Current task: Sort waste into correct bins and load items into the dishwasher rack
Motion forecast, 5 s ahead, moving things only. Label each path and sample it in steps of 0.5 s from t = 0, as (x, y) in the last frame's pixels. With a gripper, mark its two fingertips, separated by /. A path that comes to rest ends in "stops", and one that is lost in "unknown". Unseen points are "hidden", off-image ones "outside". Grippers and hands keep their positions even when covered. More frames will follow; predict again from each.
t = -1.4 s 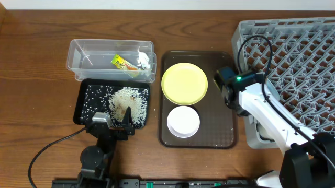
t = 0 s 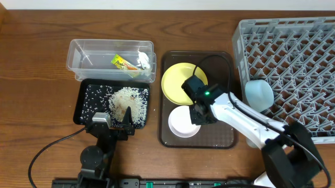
pale pink bowl: (184, 122) (222, 100) (261, 78) (299, 56) (282, 54) (268, 61) (263, 69) (262, 69) (262, 69) hidden (262, 69)
yellow plate: (184, 84) (184, 84) (184, 84) (184, 84) (184, 84) (184, 84) (184, 84) (184, 85) (184, 92) (220, 71) (302, 49)
robot's right gripper: (199, 119)/(206, 119) (200, 122)/(200, 122) (258, 73)/(258, 73) (309, 67)/(309, 67) (293, 65)/(293, 65) (268, 66)/(275, 67) (241, 64)/(257, 64) (201, 96)/(212, 96) (201, 98)/(201, 98) (234, 72)/(234, 72) (325, 67)/(325, 67)

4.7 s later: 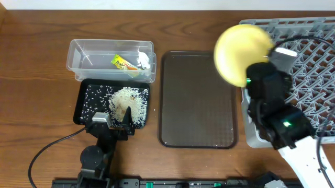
yellow plate: (244, 55) (306, 51) (301, 52) (284, 44) (283, 37) stops
robot's right gripper: (273, 65)/(273, 65) outside (323, 65)/(326, 65) (280, 61)/(316, 64) (241, 97)/(274, 90) (239, 111)/(271, 104) (249, 115)/(280, 113) (244, 110)/(272, 110) (243, 107)/(270, 106) stops

